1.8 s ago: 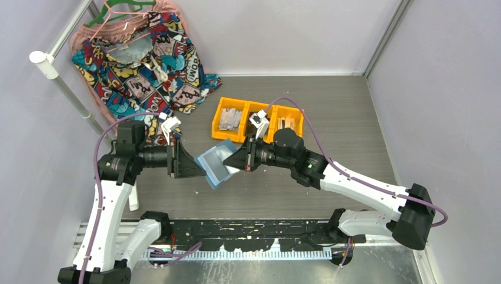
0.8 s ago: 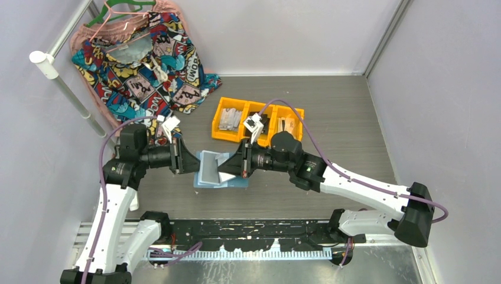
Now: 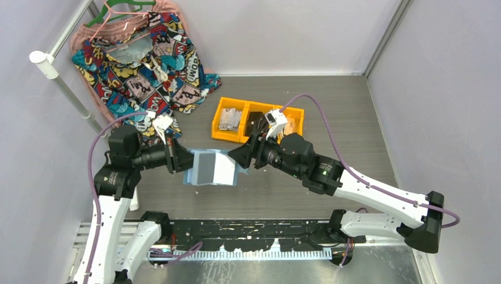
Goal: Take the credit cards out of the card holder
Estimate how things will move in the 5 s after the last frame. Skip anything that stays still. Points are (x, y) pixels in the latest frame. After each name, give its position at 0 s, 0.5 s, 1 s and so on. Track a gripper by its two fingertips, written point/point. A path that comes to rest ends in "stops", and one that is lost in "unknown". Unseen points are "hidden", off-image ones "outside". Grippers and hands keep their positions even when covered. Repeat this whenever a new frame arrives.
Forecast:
blue card holder: (211, 167) (203, 162) (201, 161) (199, 161) (200, 161) (201, 161) (205, 163) (208, 163) (206, 157) (206, 153) (211, 159)
robot's left gripper: (203, 159)/(203, 160) (195, 154)/(196, 155) (193, 153)/(194, 154) (193, 154)/(194, 154) (193, 153)/(194, 154) (192, 152)/(193, 153) (196, 154)/(197, 155) (199, 156)/(206, 165) (203, 163)/(207, 171) (205, 164)/(208, 172) (205, 166)/(206, 168)
robot's right gripper: (229, 153)/(241, 149) (205, 167)/(220, 158) (195, 169)/(213, 160) (191, 170)/(209, 159) (186, 169)/(203, 159) (198, 165)/(209, 159) (211, 161)/(217, 158) (216, 163)/(218, 163) (217, 156)/(219, 155) (215, 154)/(218, 153) (219, 160)/(222, 159)

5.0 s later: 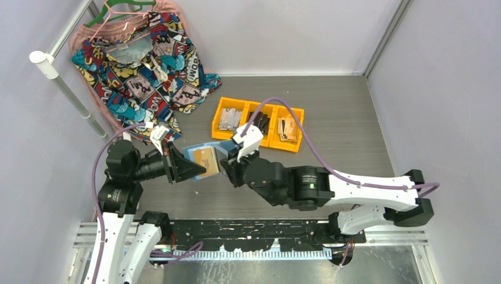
black credit card: hidden (223, 146) (225, 149) (226, 152) stops
robot's right gripper: (222, 161)/(224, 160) (241, 143)/(253, 139) (210, 159)/(221, 154) (211, 157)/(219, 155) (209, 156)/(213, 156) (211, 155)/(214, 155) (215, 162)/(218, 161) (210, 164)/(213, 163) (214, 165)/(214, 165) (220, 166)/(220, 166) (214, 165)/(214, 165)

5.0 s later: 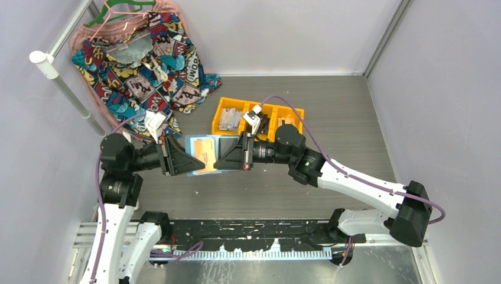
blue card holder: (213, 155) (214, 152) (214, 149) (213, 150) (212, 151) (212, 153) (212, 154) (211, 152) (209, 136) (207, 122) (206, 136)
gold credit card: (205, 155) (208, 153) (211, 150) (231, 145) (257, 138) (283, 131) (288, 129) (287, 129) (287, 129) (287, 129) hidden
black credit card: (229, 154) (229, 154) (229, 154) (228, 155) (226, 156) (224, 157) (224, 158) (224, 156) (224, 138) (223, 122) (220, 132)
robot's left gripper: (206, 162)/(206, 163) (207, 159)/(207, 160) (207, 157)/(207, 157) (207, 156)/(207, 156) (207, 153)/(207, 154) (205, 158)/(205, 159) (205, 162)/(205, 162) (205, 159)/(205, 160) (203, 137)/(204, 138) (202, 129)/(202, 129) (199, 134)/(201, 138)
robot's right gripper: (214, 166)/(214, 166) (220, 166)/(220, 166) (217, 157)/(219, 157) (219, 152)/(219, 152) (249, 144)/(249, 144) (287, 133)/(288, 133) (289, 129)/(290, 129) (286, 111)/(300, 116) (233, 141)/(239, 141) (219, 142)/(222, 142) (222, 137)/(222, 137)

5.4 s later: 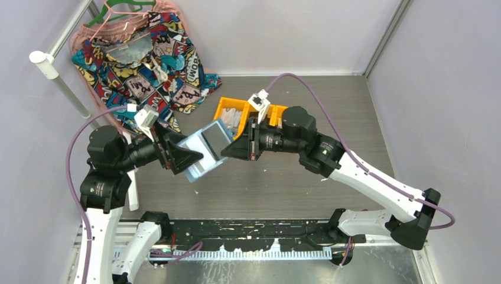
blue card holder: (206, 150) (207, 174) (205, 187) (208, 172) (210, 161) (210, 167) (210, 171) (206, 159) (204, 154) (201, 150) (201, 149)
black credit card: (217, 140) (213, 163) (207, 176) (206, 159) (205, 147) (203, 155) (200, 161) (195, 152) (193, 149) (191, 146) (192, 144)
robot's left gripper: (191, 137)/(203, 152) (204, 162)/(207, 177) (206, 175)/(206, 176) (204, 147)/(204, 148) (201, 142)/(202, 143) (202, 147)/(206, 149) (207, 152)/(207, 152) (200, 143)/(201, 143) (192, 136)/(194, 135) (192, 134)/(194, 134) (193, 131)/(195, 129)
robot's right gripper: (222, 152)/(223, 151) (221, 183)/(222, 181) (213, 183)/(216, 178) (216, 161)/(220, 158) (216, 148)/(216, 148) (213, 154)/(214, 154) (213, 158)/(214, 158) (235, 120)/(239, 122) (203, 142)/(208, 146) (197, 144)/(200, 148) (198, 145)/(198, 146)

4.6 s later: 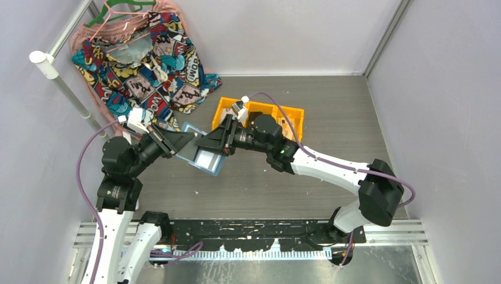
robot's right gripper: (196, 144)/(199, 148) (198, 146)/(198, 147) (202, 148)/(202, 148) (205, 142)/(206, 146) (202, 143)/(202, 143) (211, 146)/(211, 146) (208, 141)/(208, 144) (202, 141)/(203, 144) (203, 143)/(204, 146) (201, 143)/(203, 146) (197, 140)/(197, 141)

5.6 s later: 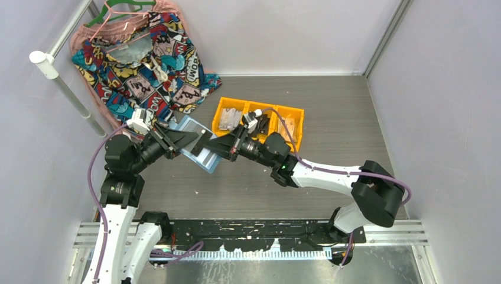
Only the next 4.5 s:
blue card holder: (198, 144) (198, 144) (193, 141) (190, 140) (202, 148) (204, 150) (206, 152) (207, 152) stops
black credit card: (198, 142) (200, 143) (210, 144) (256, 123) stops
robot's left gripper: (196, 135)/(197, 133) (196, 134)/(196, 133) (191, 131)/(192, 130) (189, 132)/(191, 132) (200, 141)/(201, 141) (202, 142)/(202, 143) (203, 142)/(203, 143) (201, 141)/(203, 142) (200, 142)/(202, 143) (194, 139)/(197, 140)
robot's right gripper: (204, 143)/(204, 143) (204, 141)/(204, 144) (215, 142)/(215, 142) (260, 122)/(260, 122) (258, 127)/(262, 128) (236, 112)/(249, 117) (205, 158)/(209, 156) (208, 157)/(209, 157) (212, 159)/(213, 159) (212, 161)/(213, 161)

